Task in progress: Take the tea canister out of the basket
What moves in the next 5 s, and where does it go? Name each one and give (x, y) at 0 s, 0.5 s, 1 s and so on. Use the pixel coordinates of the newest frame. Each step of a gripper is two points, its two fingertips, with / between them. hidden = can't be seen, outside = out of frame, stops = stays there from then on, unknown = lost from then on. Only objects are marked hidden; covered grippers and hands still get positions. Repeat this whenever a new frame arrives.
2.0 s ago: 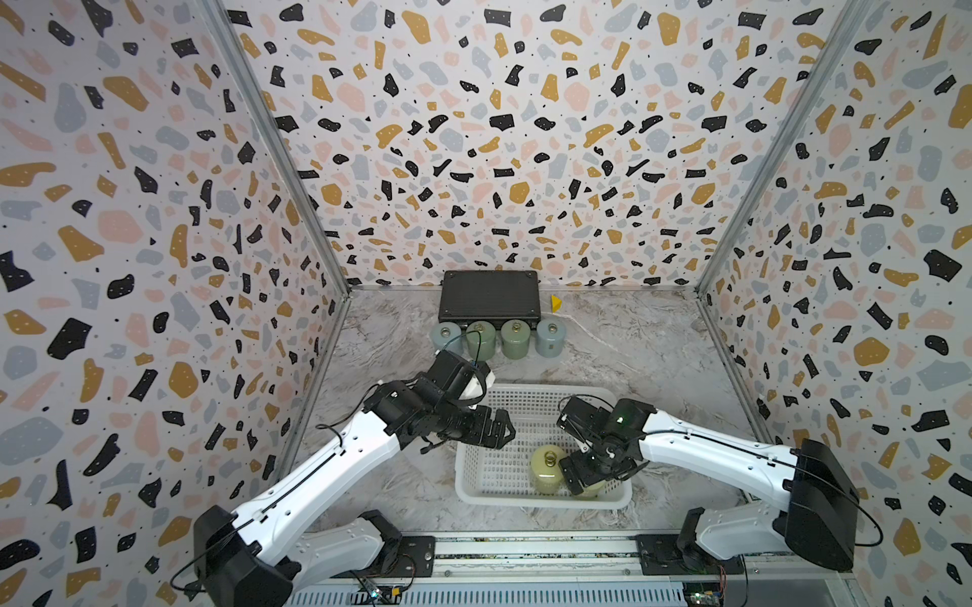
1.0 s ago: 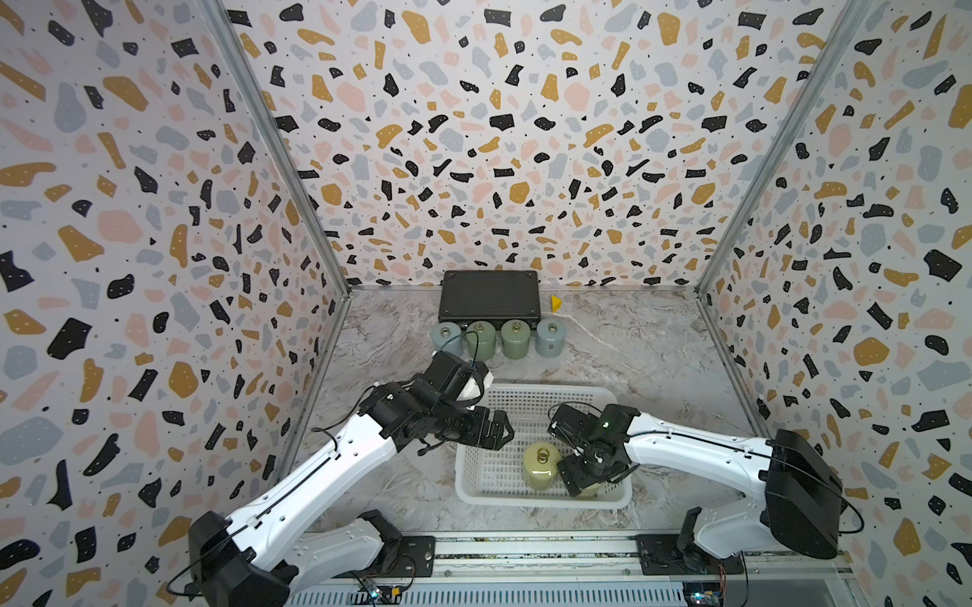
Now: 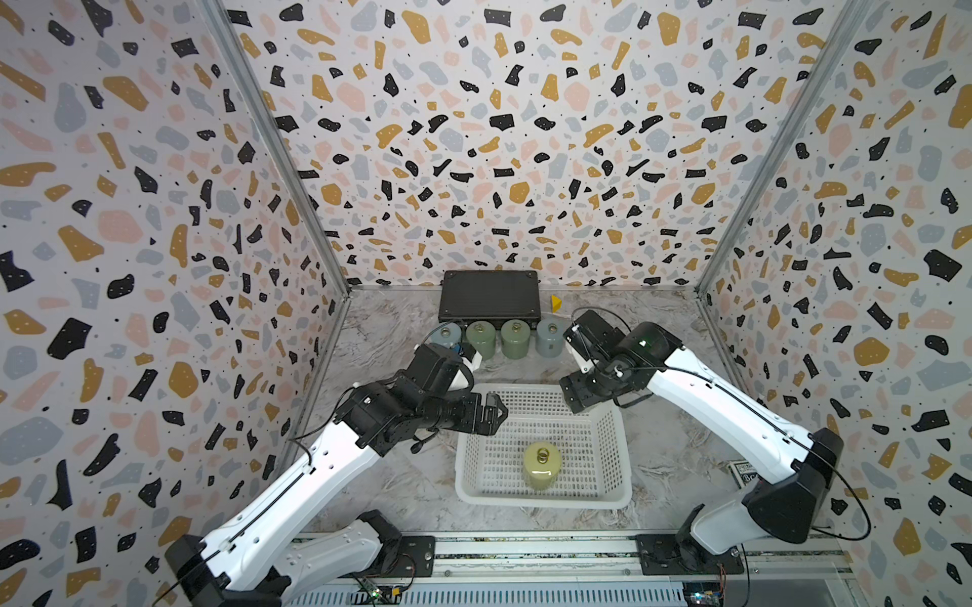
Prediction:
robot's left gripper: (469, 408)/(507, 413) (467, 401)/(505, 406) (469, 394)/(508, 398) (467, 391)/(507, 395) (467, 391)/(507, 396) (466, 389)/(506, 395) (480, 413)/(518, 424) (502, 441)/(539, 458) (520, 455)/(556, 475) (525, 461)/(561, 483) (529, 458)/(564, 481)
robot's right gripper: (569, 399)/(604, 386) (575, 357)/(607, 350) (577, 340)/(606, 337) (571, 342)/(600, 341) (569, 342)/(602, 341) (575, 327)/(610, 328) (587, 353)/(626, 354) (598, 431)/(630, 422) (620, 455)/(651, 440) stops

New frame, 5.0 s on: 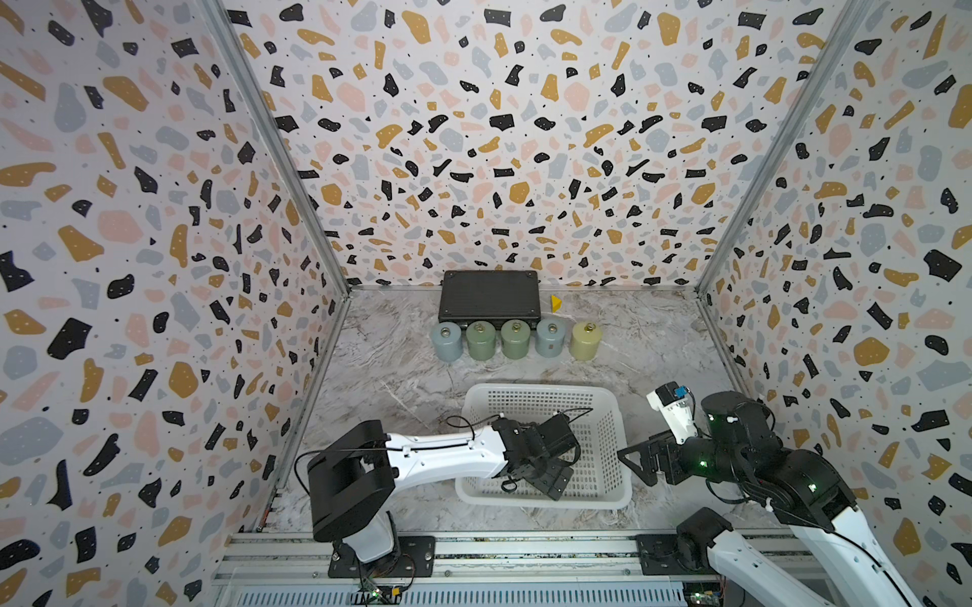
yellow-green tea canister: hidden hidden hidden hidden (450, 373) (416, 360) (415, 349) stops
robot's left gripper: (529, 458)/(564, 481) (530, 459)/(559, 478) (521, 439)/(551, 456) (482, 389)/(515, 396) (432, 368)/(464, 366) (399, 361)/(429, 352) (396, 349)/(424, 340) (400, 349)/(426, 340) (399, 351)/(427, 342) (397, 348)/(429, 338) (388, 331)/(422, 318)
robot's right gripper: (617, 454)/(649, 441) (615, 454)/(647, 441) (604, 442)/(636, 431) (576, 427)/(608, 415) (549, 409)/(581, 396) (545, 405)/(577, 392) (544, 400)/(577, 388) (547, 397)/(580, 385) (543, 387)/(577, 374) (541, 375)/(574, 361) (551, 371)/(588, 358)

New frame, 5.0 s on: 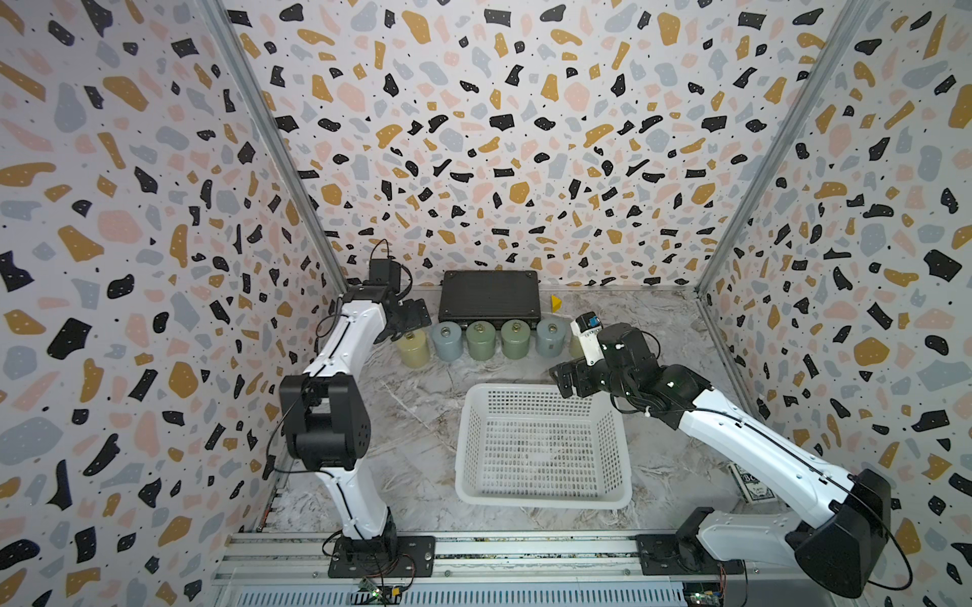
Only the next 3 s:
robot's left gripper: (388, 331)/(422, 318) (396, 356)/(432, 341) (371, 408)/(409, 391) (361, 386)/(399, 373) (373, 380)/(410, 373) (381, 376)/(418, 372) unknown
robot's right gripper: (551, 371)/(588, 358) (594, 359)/(638, 350) (657, 378)/(702, 379) (661, 382)/(702, 385) (641, 384)/(680, 385) (641, 379)/(680, 380) unknown

